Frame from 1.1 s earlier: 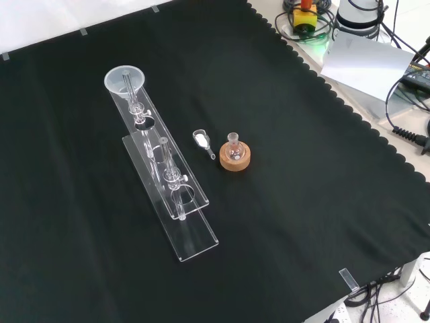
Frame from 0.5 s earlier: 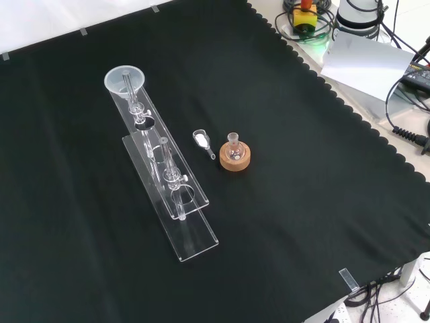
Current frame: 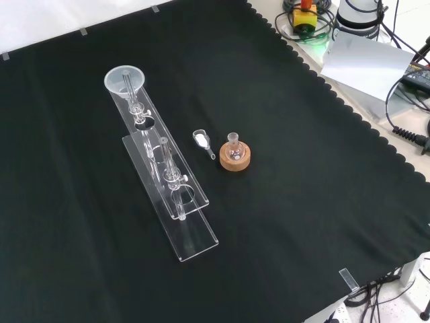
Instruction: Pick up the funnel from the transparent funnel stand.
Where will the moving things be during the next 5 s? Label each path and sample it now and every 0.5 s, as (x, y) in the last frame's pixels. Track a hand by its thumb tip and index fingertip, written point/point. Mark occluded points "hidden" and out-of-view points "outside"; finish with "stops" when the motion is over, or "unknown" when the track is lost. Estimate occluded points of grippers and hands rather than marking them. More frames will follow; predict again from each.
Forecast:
white robot hand: outside outside outside (150, 18)/(102, 14) (144, 45)/(98, 44) (147, 63)/(94, 62) (151, 75)/(89, 75) (155, 80)/(91, 83) (157, 83)/(94, 88) (157, 84)/(94, 90) (156, 86)/(92, 94)

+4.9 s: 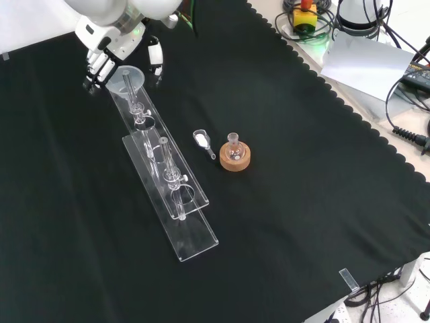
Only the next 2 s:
white robot hand: (156, 86)/(91, 93) (157, 87)/(94, 96) (157, 88)/(97, 100) (154, 87)/(97, 98) (153, 83)/(97, 91)

